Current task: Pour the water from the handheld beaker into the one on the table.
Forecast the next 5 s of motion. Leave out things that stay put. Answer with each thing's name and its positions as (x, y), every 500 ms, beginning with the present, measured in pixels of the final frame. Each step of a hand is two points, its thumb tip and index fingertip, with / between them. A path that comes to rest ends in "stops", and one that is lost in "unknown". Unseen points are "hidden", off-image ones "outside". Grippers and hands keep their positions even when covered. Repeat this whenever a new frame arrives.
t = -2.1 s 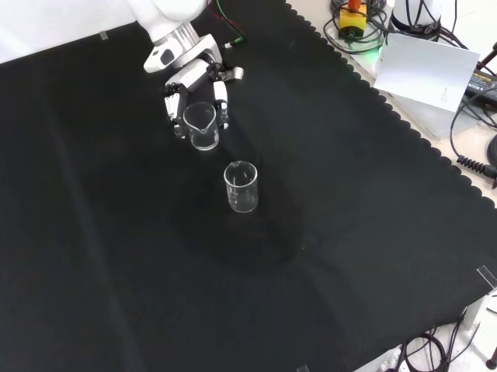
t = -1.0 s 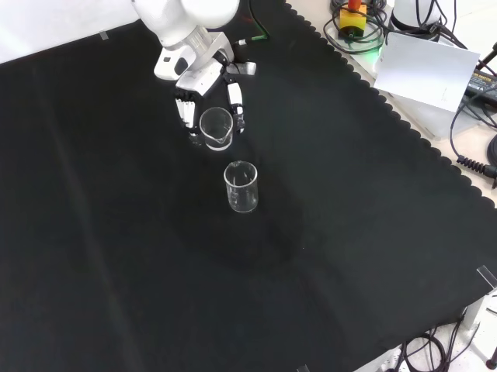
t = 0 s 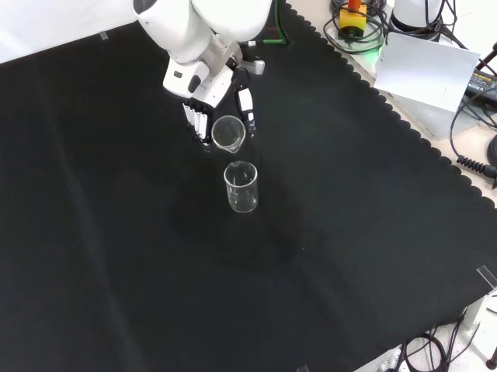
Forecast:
clear glass beaker: (228, 133) (233, 135) (237, 137) (239, 139) (239, 139) (240, 139) stops
white and black robot hand: (252, 134)/(207, 149) (256, 136)/(211, 151) (260, 137)/(215, 154) (262, 138)/(217, 156) stops

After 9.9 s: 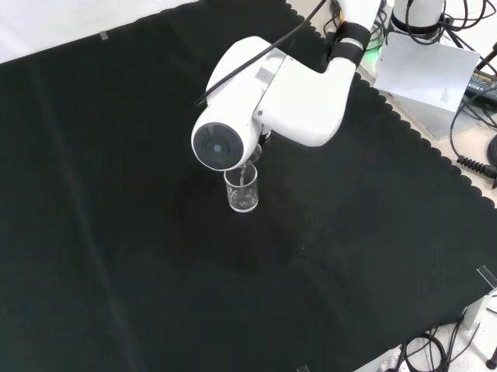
clear glass beaker: (244, 143) (244, 143) (244, 143) (244, 143) (243, 143) (243, 143) (243, 143) (242, 142) (239, 140) (236, 138) (228, 133)
white and black robot hand: (267, 140)/(221, 160) (267, 140)/(221, 160) (267, 140)/(221, 160) (267, 140)/(220, 160) (266, 140)/(220, 160) (266, 140)/(219, 159) (266, 140)/(219, 159) (265, 139)/(218, 159) (262, 138)/(216, 157) (259, 136)/(211, 155) (252, 130)/(203, 147)

